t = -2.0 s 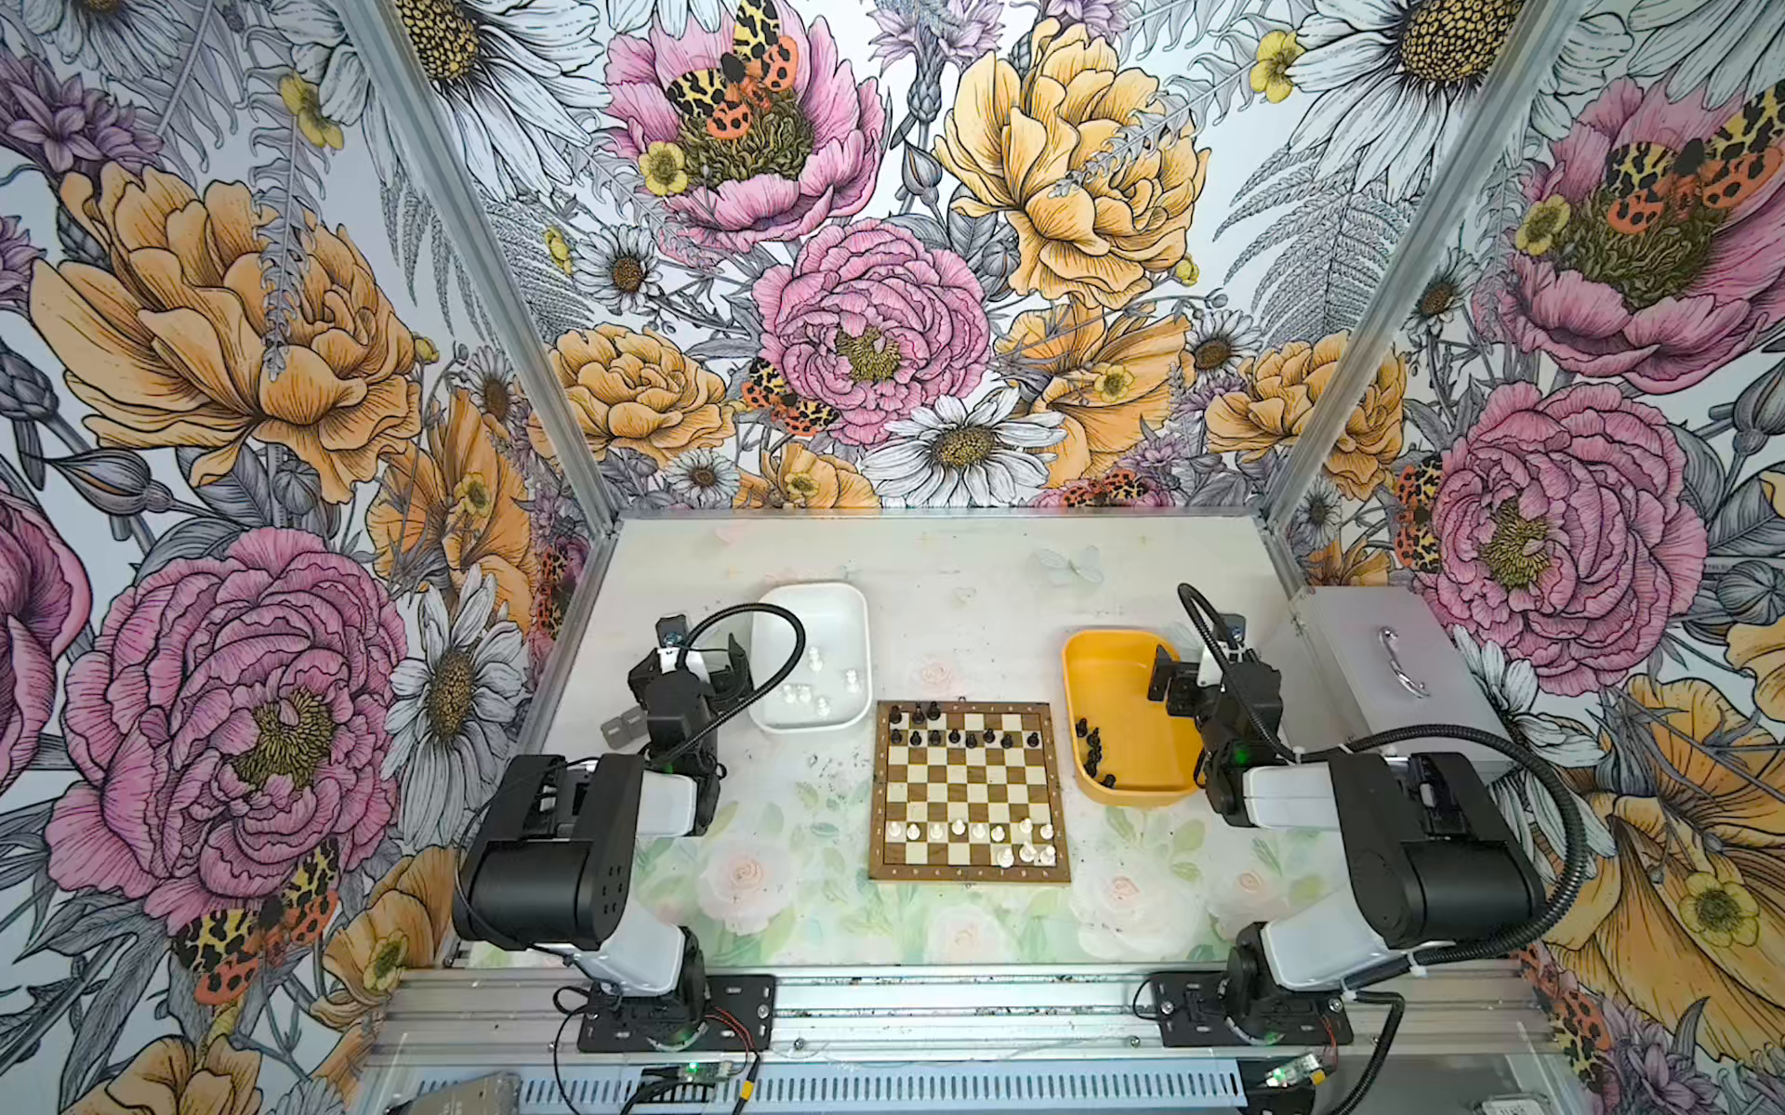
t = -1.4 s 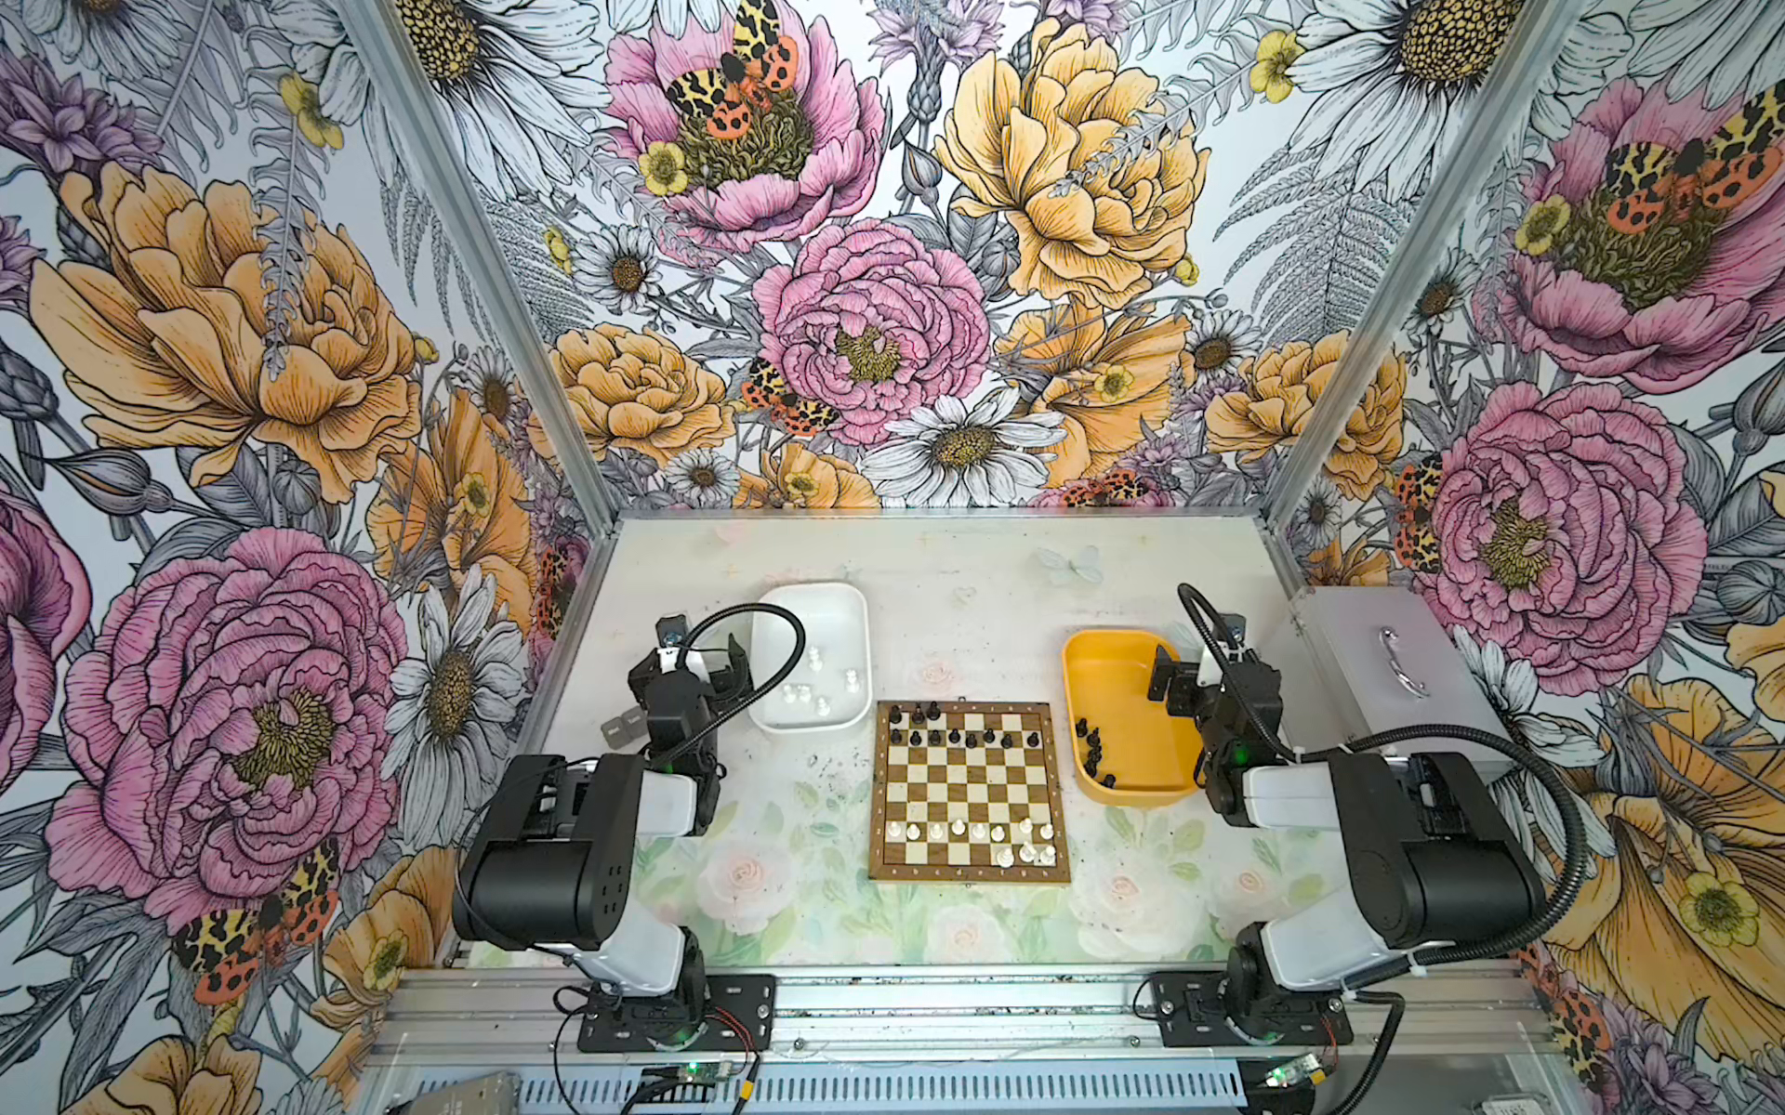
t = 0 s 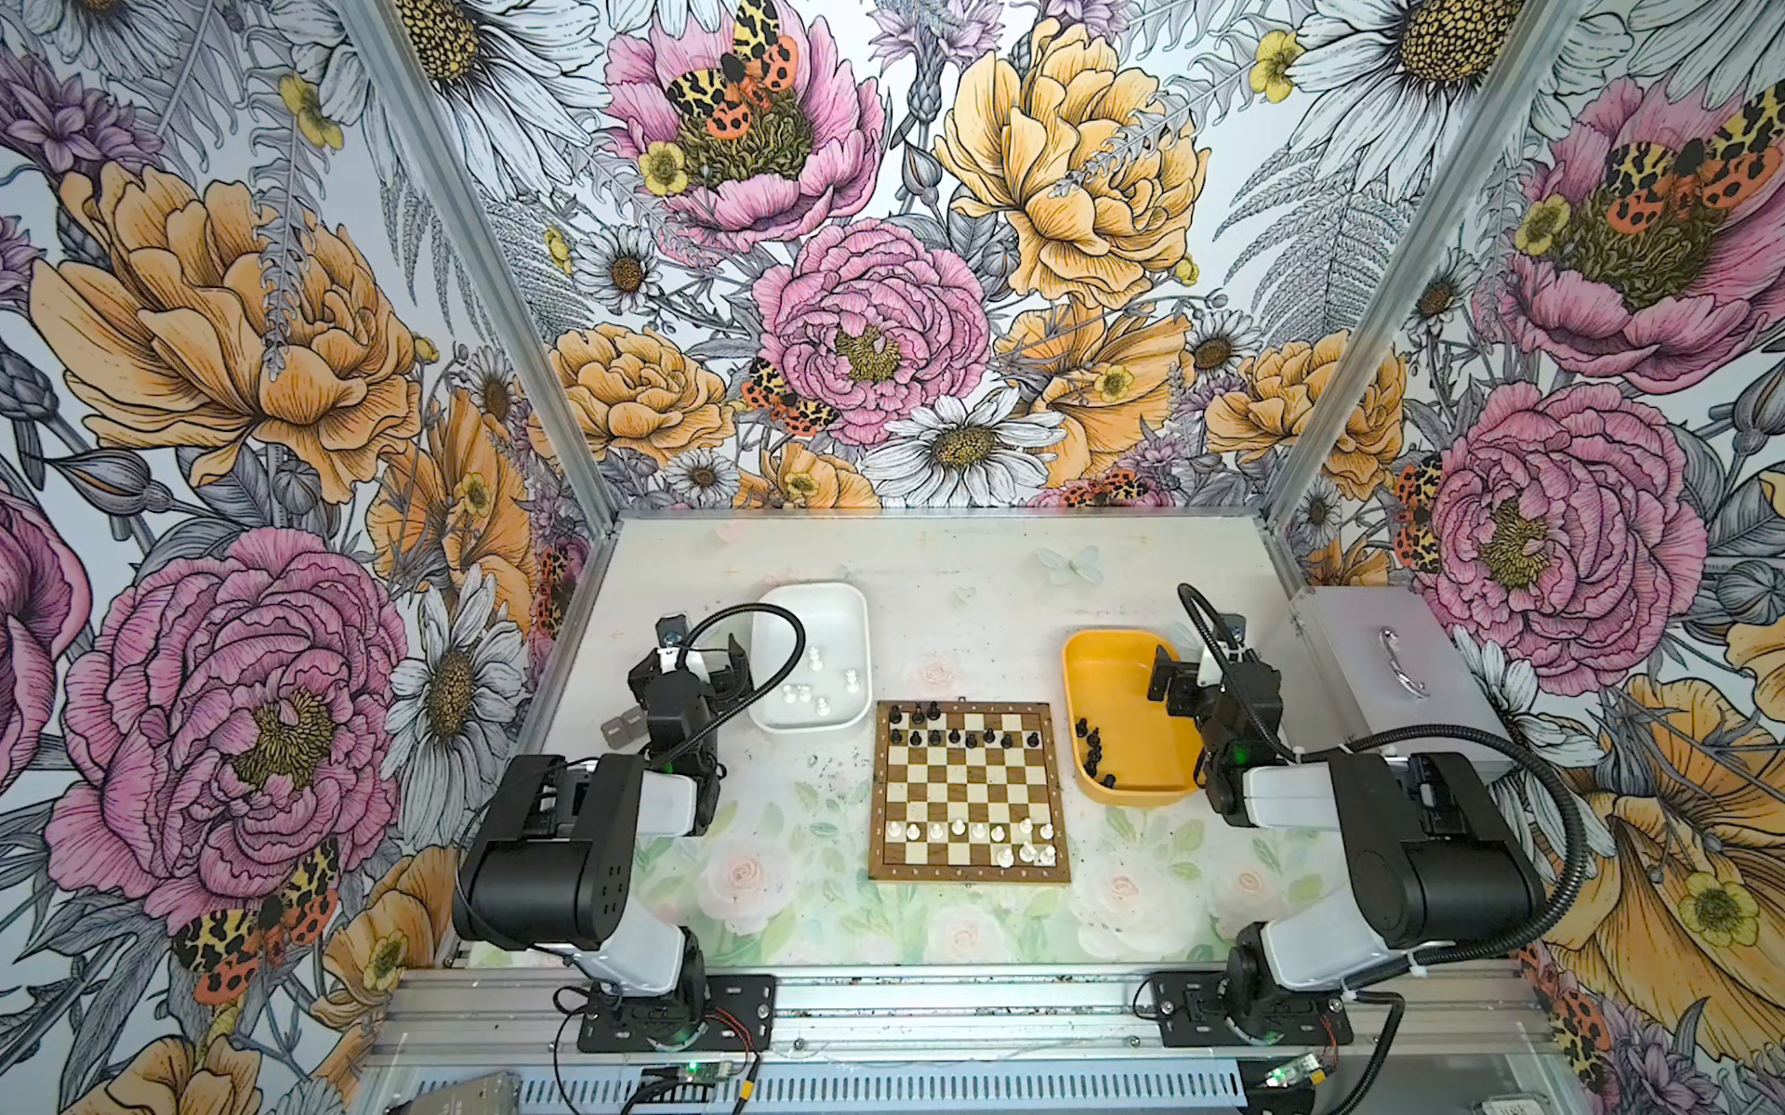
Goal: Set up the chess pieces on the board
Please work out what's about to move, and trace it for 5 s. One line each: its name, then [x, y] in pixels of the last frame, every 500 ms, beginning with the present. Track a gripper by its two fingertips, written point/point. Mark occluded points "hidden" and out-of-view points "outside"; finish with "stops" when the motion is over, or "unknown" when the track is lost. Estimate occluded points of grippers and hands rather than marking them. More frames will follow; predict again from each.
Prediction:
robot's left gripper: [661, 651]/[732, 639] [660, 646]/[732, 634] [649, 590]/[725, 574] [722, 561]/[801, 553] [759, 583]/[833, 575] [781, 599]/[843, 591] [787, 637]/[825, 629] [792, 655]/[822, 649] [791, 652]/[816, 646] [801, 651]/[826, 646] [806, 651]/[826, 647]
robot's right gripper: [1162, 649]/[1234, 655] [1162, 647]/[1234, 653] [1188, 581]/[1262, 607] [1154, 603]/[1220, 615] [1082, 631]/[1157, 634] [1077, 655]/[1154, 657] [1068, 639]/[1143, 642] stops

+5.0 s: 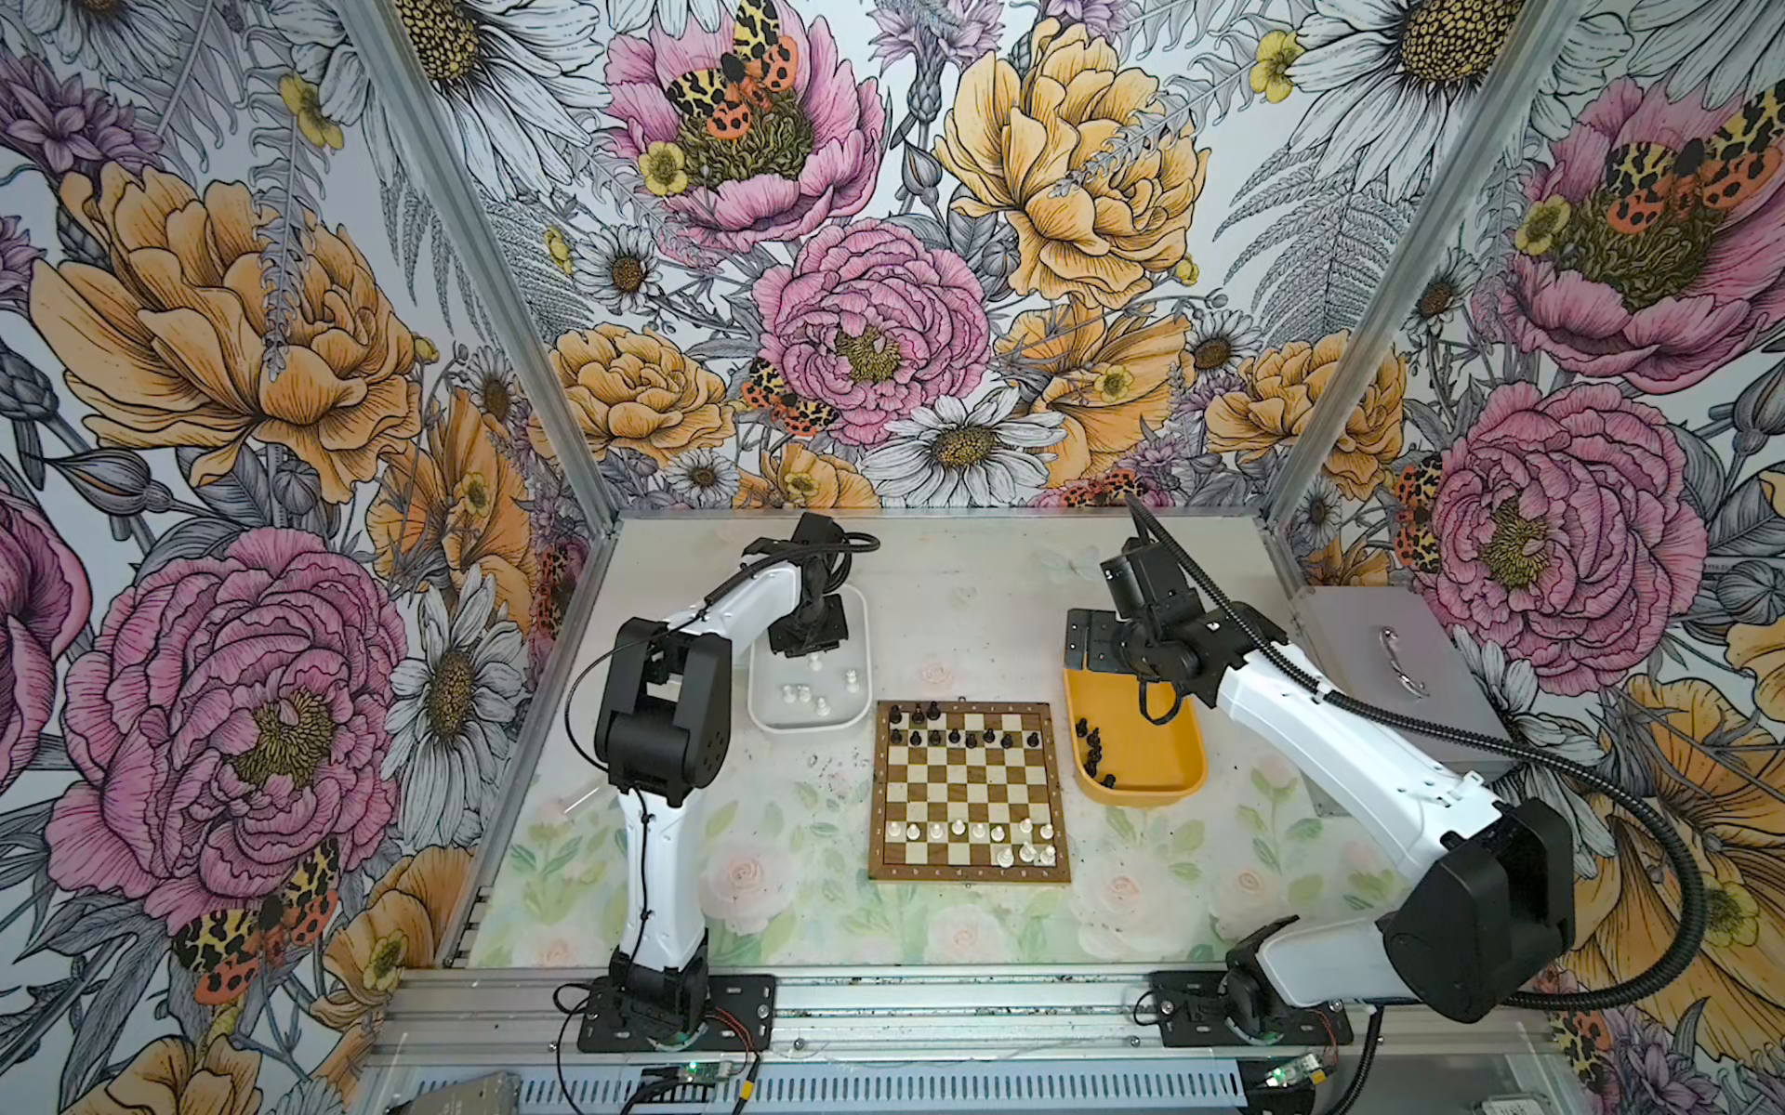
robot's left gripper: [806, 651]/[826, 647] [809, 651]/[824, 648] [810, 652]/[821, 650] [810, 651]/[819, 650] [806, 629]/[814, 627] [838, 594]/[847, 592] [885, 677]/[895, 675] [925, 784]/[935, 783] [941, 815]/[952, 815] [959, 829]/[969, 830] [986, 832]/[996, 833]
robot's right gripper: [1074, 637]/[1150, 643] [1075, 642]/[1152, 648] [1078, 642]/[1156, 649] [1080, 641]/[1157, 650] [1073, 640]/[1150, 648] [1080, 636]/[1160, 642] [1114, 672]/[1196, 678] [1156, 726]/[1242, 733] [1167, 744]/[1254, 752] stops

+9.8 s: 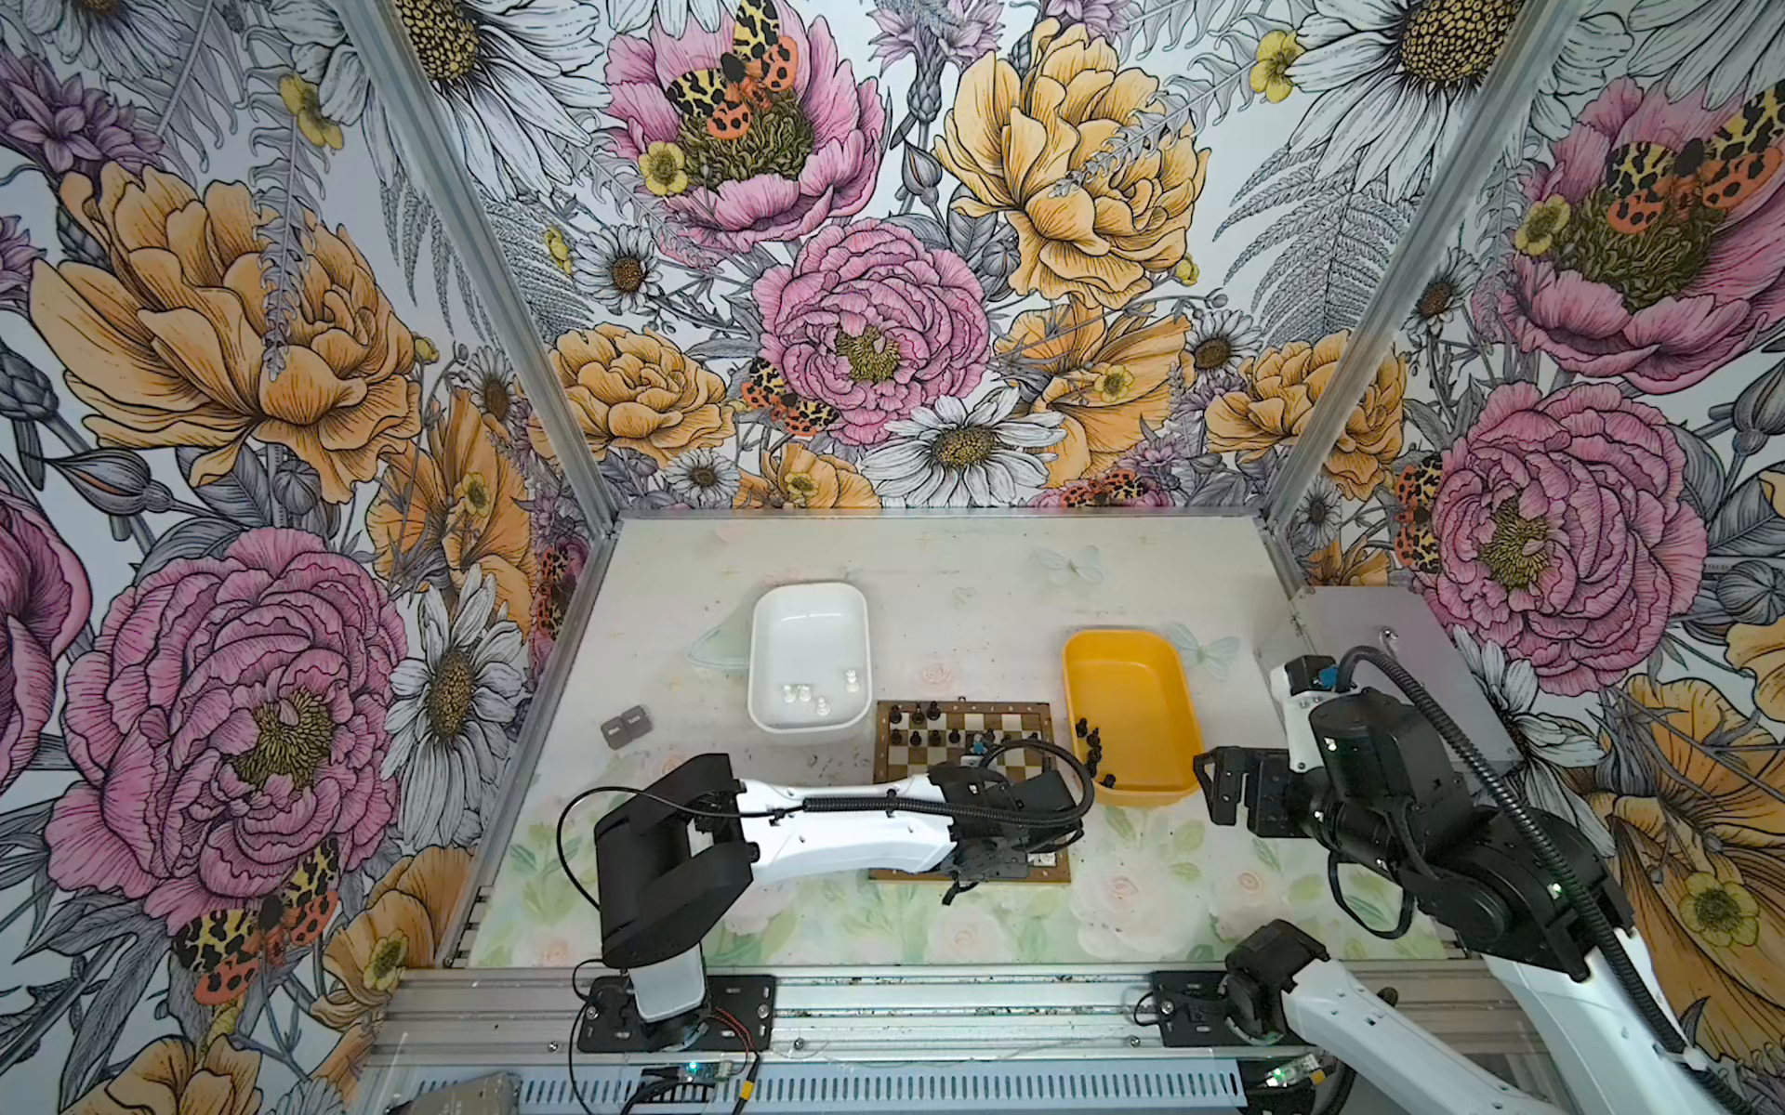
robot's left gripper: [974, 846]/[992, 847] [966, 845]/[993, 847] [966, 808]/[997, 809] [827, 666]/[855, 655] [828, 654]/[853, 647] [840, 666]/[864, 661] stops
robot's right gripper: [1196, 762]/[1287, 764] [1195, 763]/[1286, 765] [1196, 763]/[1287, 765] [1141, 707]/[1228, 708] [1094, 660]/[1176, 661] [1100, 654]/[1183, 657] [1108, 655]/[1191, 659] [1091, 655]/[1171, 659] stops

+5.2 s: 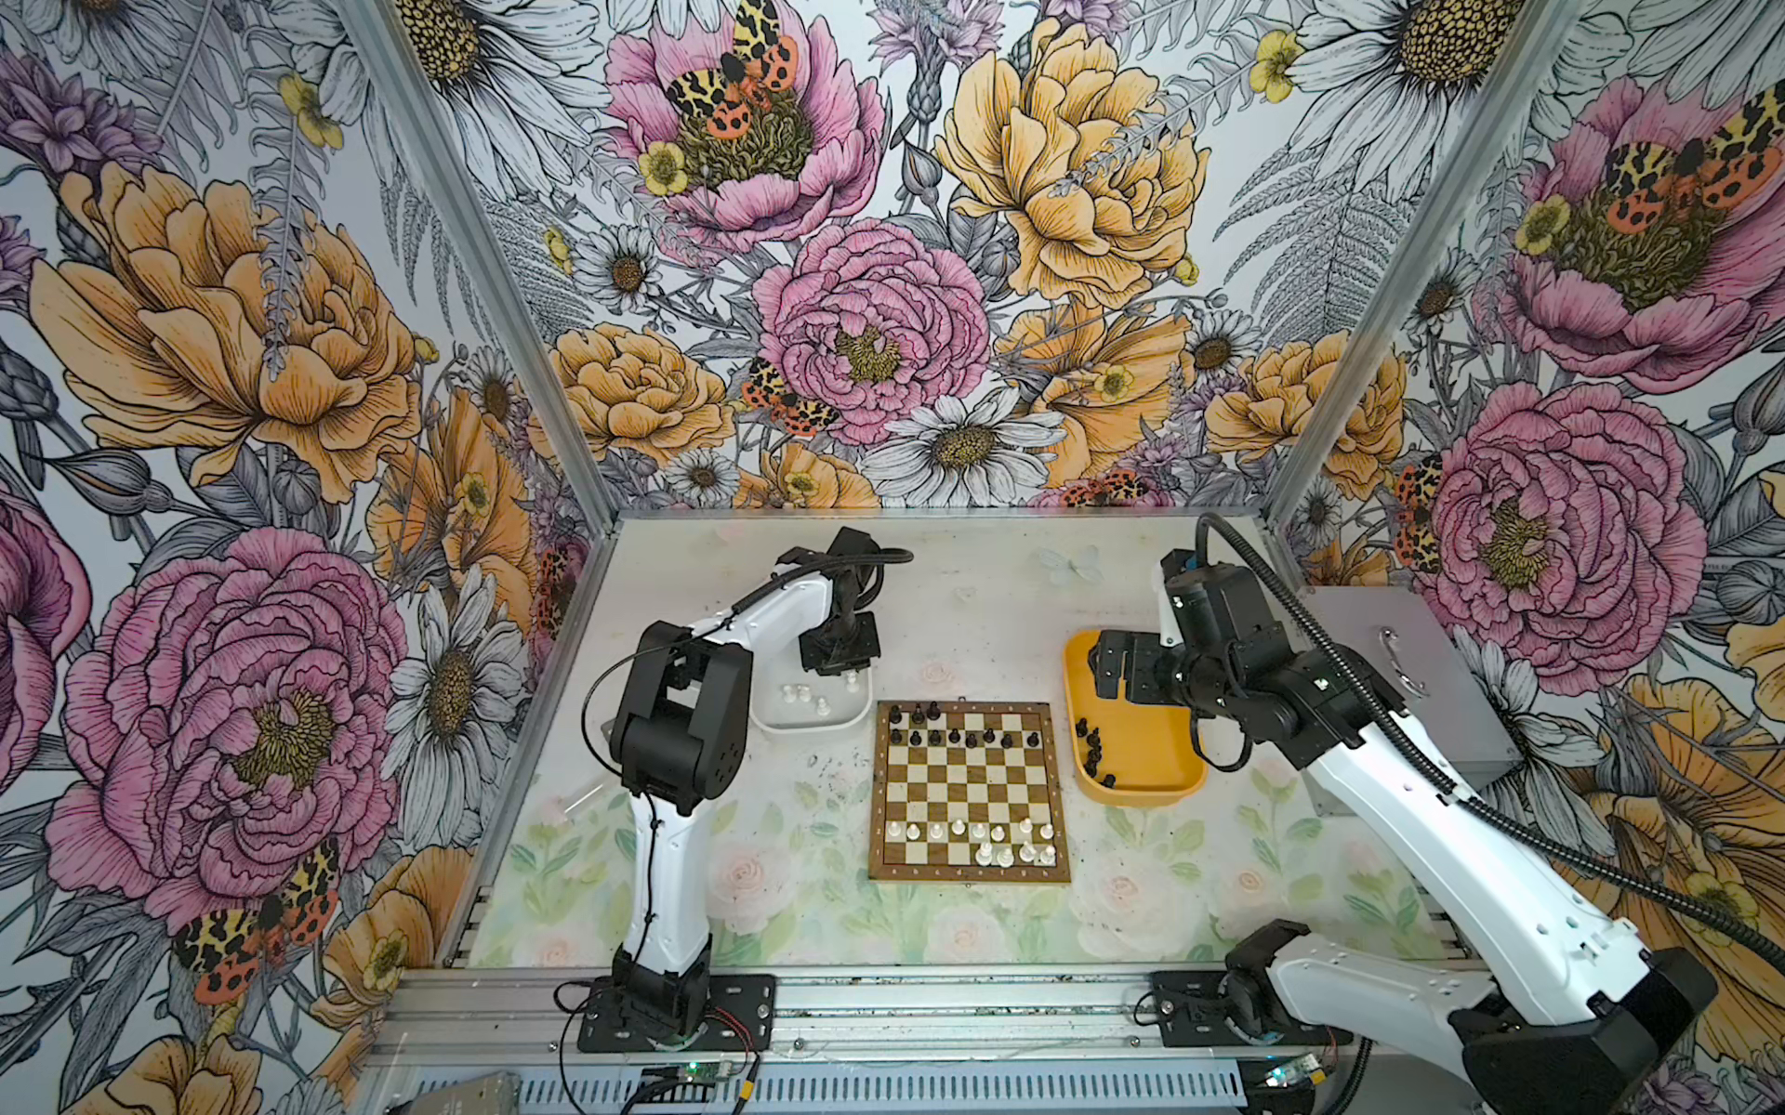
robot's left gripper: [841, 671]/[858, 668] [845, 674]/[861, 671] [849, 675]/[858, 673] [849, 671]/[856, 669] [852, 655]/[859, 655] [902, 720]/[912, 719] [936, 813]/[947, 813] [948, 831]/[959, 831] stops
robot's right gripper: [1092, 656]/[1172, 661] [1098, 659]/[1178, 665] [1102, 658]/[1183, 665] [1101, 660]/[1182, 665] [1104, 660]/[1185, 663] [1112, 700]/[1189, 698] [1119, 728]/[1194, 722] [1125, 739]/[1200, 732] stops

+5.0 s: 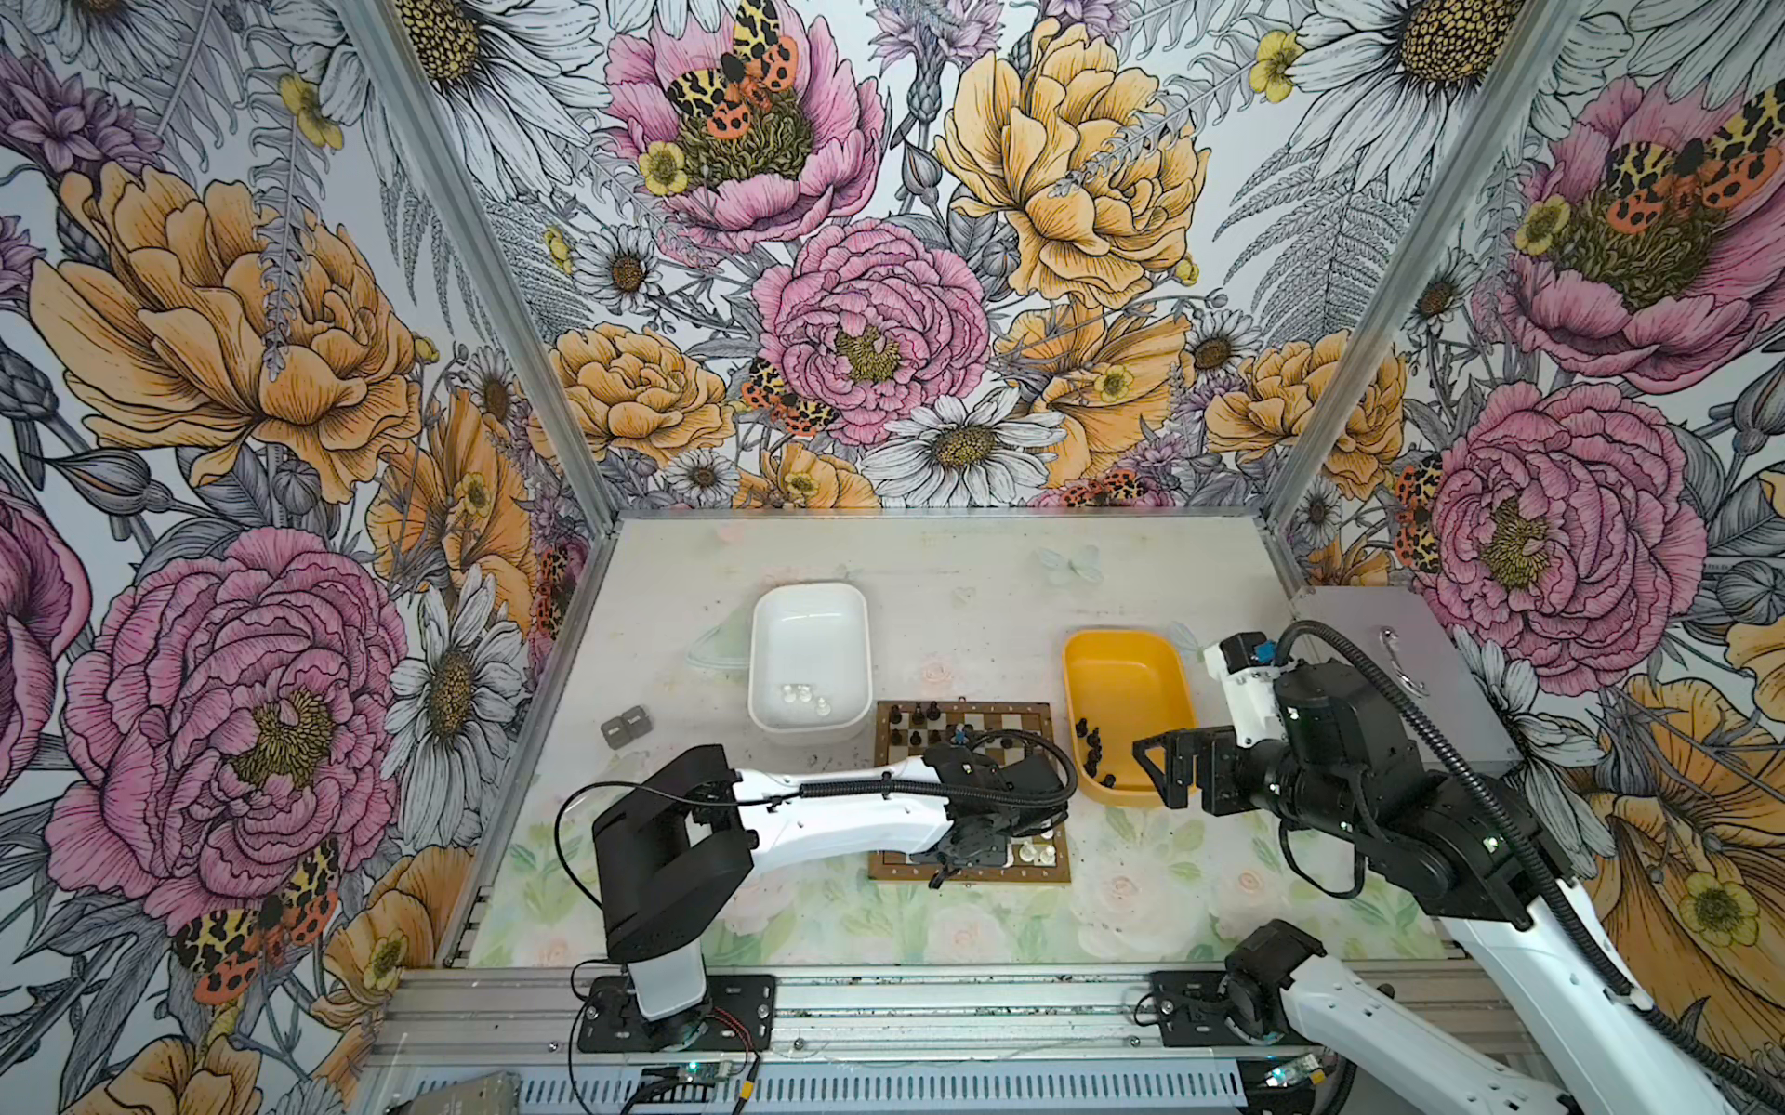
robot's left gripper: [950, 838]/[962, 839] [952, 839]/[965, 840] [948, 838]/[973, 840] [940, 823]/[968, 824] [830, 712]/[861, 702] [772, 663]/[801, 653] [779, 664]/[807, 655] [800, 681]/[827, 674] [799, 685]/[824, 679] [796, 693]/[819, 687] [798, 698]/[816, 693]
robot's right gripper: [1134, 748]/[1211, 739] [1136, 750]/[1214, 739] [1137, 750]/[1215, 740] [1136, 749]/[1215, 739] [1056, 697]/[1128, 684] [941, 625]/[1008, 612] [920, 608]/[986, 595] [922, 607]/[990, 594] [928, 610]/[995, 597] [934, 619]/[1002, 605] [940, 618]/[1009, 605]

